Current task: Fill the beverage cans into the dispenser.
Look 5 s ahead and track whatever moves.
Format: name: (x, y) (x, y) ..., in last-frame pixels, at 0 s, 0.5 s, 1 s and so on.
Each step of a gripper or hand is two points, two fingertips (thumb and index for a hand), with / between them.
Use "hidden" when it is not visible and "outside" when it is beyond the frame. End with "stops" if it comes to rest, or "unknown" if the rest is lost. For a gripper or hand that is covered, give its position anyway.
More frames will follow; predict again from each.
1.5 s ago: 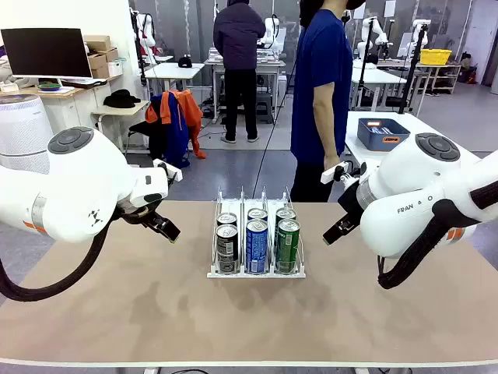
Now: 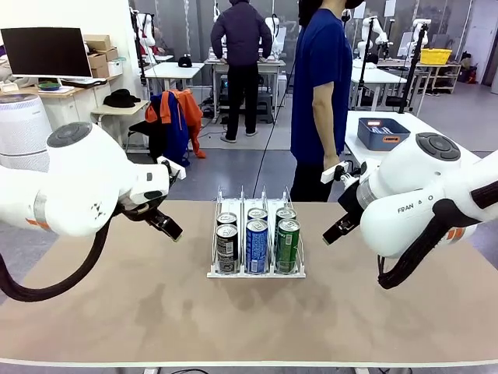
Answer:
robot's left gripper: (177, 239)/(154, 223) (140, 195)/(134, 180) (86, 124)/(86, 112) (82, 119)/(80, 106) (80, 94)/(74, 83) (81, 37)/(68, 28) (81, 34)/(68, 25) (81, 35)/(68, 26) (81, 26)/(68, 18) (68, 7)/(60, 7) outside
robot's right gripper: (347, 228)/(323, 244) (345, 199)/(323, 212) (369, 135)/(353, 144) (378, 122)/(362, 130) (392, 82)/(376, 86) (397, 26)/(379, 28) (399, 20)/(381, 23) (399, 20)/(381, 23) (400, 21)/(383, 21) (419, 18)/(405, 13) (432, 5)/(418, 2)

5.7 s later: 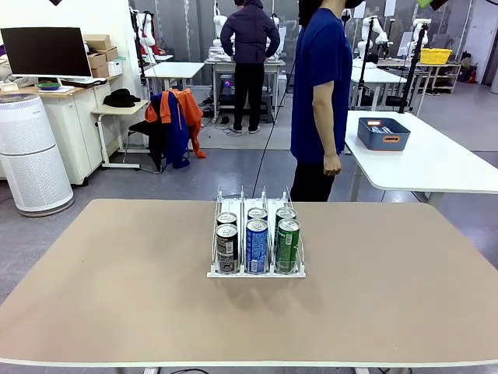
blue-gray plastic bin with orange trim: (384, 134) (383, 134) (378, 127) (359, 118) (325, 122) (292, 127) (268, 131) (258, 136) (247, 141) (247, 144) (253, 145)
hand on the left: (341, 169)/(336, 174) (375, 127)/(375, 136) (381, 121)/(383, 131) (352, 109)/(353, 118) (305, 110)/(304, 121) (257, 111)/(256, 123) (224, 114)/(221, 125) (213, 120)/(209, 129) (201, 125)/(196, 133) (203, 127)/(197, 134) (211, 128)/(205, 134)
hand on the right: outside outside (369, 112)/(373, 114) (358, 103)/(364, 105) (340, 108)/(346, 110) (321, 112)/(329, 115) (307, 116)/(316, 119) (300, 119)/(308, 123) (294, 121)/(300, 128) (271, 122)/(279, 132) (246, 120)/(256, 136)

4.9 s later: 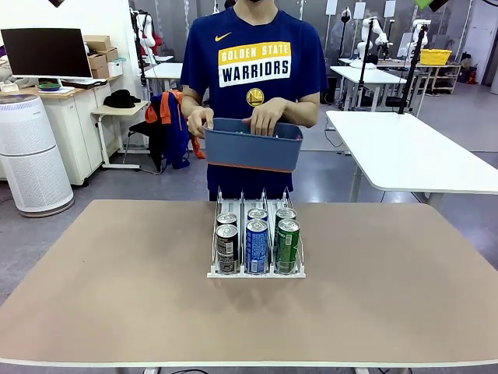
blue-gray plastic bin with orange trim: (253, 145) (255, 146) (254, 141) (246, 136) (231, 134) (229, 140) (241, 141) stops
green and white Chilsung can: hidden (258, 133) (266, 99) (320, 60) (344, 81) (347, 82) (352, 86) (355, 86) (357, 85) stops
blue soda can: hidden (262, 147) (261, 139) hidden hidden (243, 136) (251, 136) stops
hand on the left: (211, 128)/(204, 134) (214, 130)/(208, 136) (211, 127)/(205, 134) (203, 122)/(197, 129) (190, 121)/(182, 127) (190, 125)/(178, 130) (199, 126)/(191, 131) stops
hand on the right: (244, 121)/(254, 136) (254, 118)/(263, 139) (262, 94)/(264, 107) (304, 60)/(313, 72) (324, 82)/(341, 96) (326, 84)/(344, 99) (330, 88)/(349, 103) (333, 88)/(352, 103) (335, 88)/(354, 102) stops
robot's right gripper: (429, 9)/(415, 6) (429, 9)/(415, 6) (429, 9)/(415, 6) (429, 9)/(415, 6) (429, 9)/(415, 6) (429, 9)/(415, 6) (429, 9)/(415, 6) (412, 36)/(399, 35) (398, 55)/(383, 56) (379, 75)/(366, 75) (369, 80)/(357, 80)

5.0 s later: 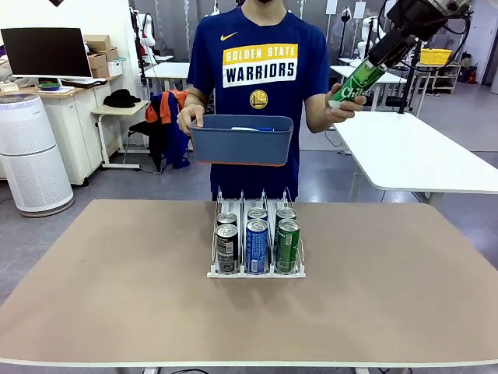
blue-gray plastic bin with orange trim: (241, 140) (244, 140) (244, 140) (244, 139) (244, 139) (244, 139) (243, 140) (241, 140) (238, 140) (244, 135) (250, 131)
green and white Chilsung can: (357, 83) (359, 87) (356, 87) (356, 88) (356, 88) (356, 88) (356, 89) (355, 91) (355, 92) (355, 92) (360, 98)
hand on the left: (200, 125)/(191, 131) (202, 125)/(194, 131) (202, 125)/(194, 131) (203, 124)/(194, 130) (203, 124)/(195, 130) (203, 124)/(194, 130) (202, 124)/(193, 130) (199, 125)/(190, 132) (194, 126)/(187, 133) (199, 123)/(192, 130) (207, 118)/(200, 125)
hand on the right: (335, 86)/(356, 99) (337, 88)/(357, 102) (335, 90)/(355, 103) (334, 90)/(354, 103) (334, 90)/(354, 104) (335, 90)/(355, 104) (333, 88)/(358, 105) (331, 80)/(374, 112) (336, 84)/(365, 122) (299, 113)/(296, 139) (300, 110)/(302, 131)
robot's right gripper: (369, 80)/(357, 80) (367, 84)/(354, 83) (361, 84)/(352, 84) stops

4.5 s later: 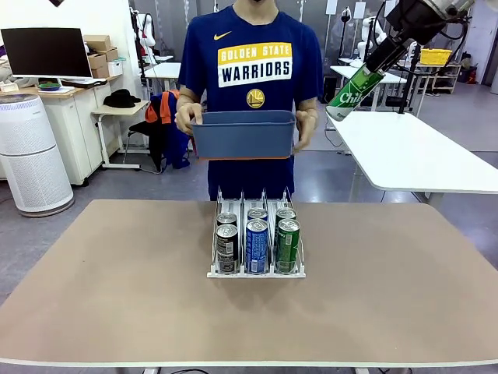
blue-gray plastic bin with orange trim: (244, 135) (250, 131) (257, 127) stops
green and white Chilsung can: (355, 92) (360, 98) (365, 104) (363, 143) (352, 178) (352, 180) (348, 201) (344, 223) (333, 228) (331, 231) (319, 244)
hand on the left: (199, 123)/(192, 130) (207, 118)/(200, 125) (216, 112)/(209, 119) stops
hand on the right: (299, 113)/(296, 139) (300, 110)/(302, 131) (302, 107)/(307, 123) stops
robot's right gripper: (360, 86)/(353, 86) (360, 88)/(353, 88) (371, 99)/(360, 99) (371, 137)/(356, 136) (361, 173)/(347, 170) (360, 175)/(347, 172) (359, 186)/(344, 184) (353, 216)/(335, 218) (340, 227)/(319, 229) (339, 228)/(318, 230) (328, 242)/(308, 244)

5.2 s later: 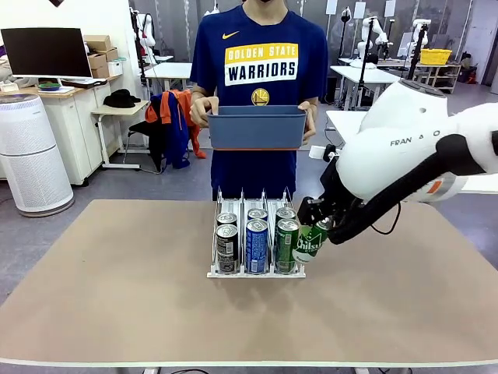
green and white Chilsung can: (312, 238) (304, 238) (295, 240) (291, 237) (291, 235) (289, 242) (287, 248) stops
green soda can: (286, 246) (282, 243) (282, 242) (283, 237) stops
green soda can: (285, 233) (285, 231) (285, 229) hidden hidden hidden (284, 223) stops
robot's right gripper: (323, 238)/(303, 238) (314, 235)/(294, 234) (307, 235)/(287, 234) (296, 232)/(276, 232) (300, 228)/(281, 230) (295, 238)/(277, 241) (295, 241)/(275, 247) (302, 233)/(274, 241) (303, 234)/(274, 241) (305, 214)/(278, 222) (332, 146)/(314, 153)

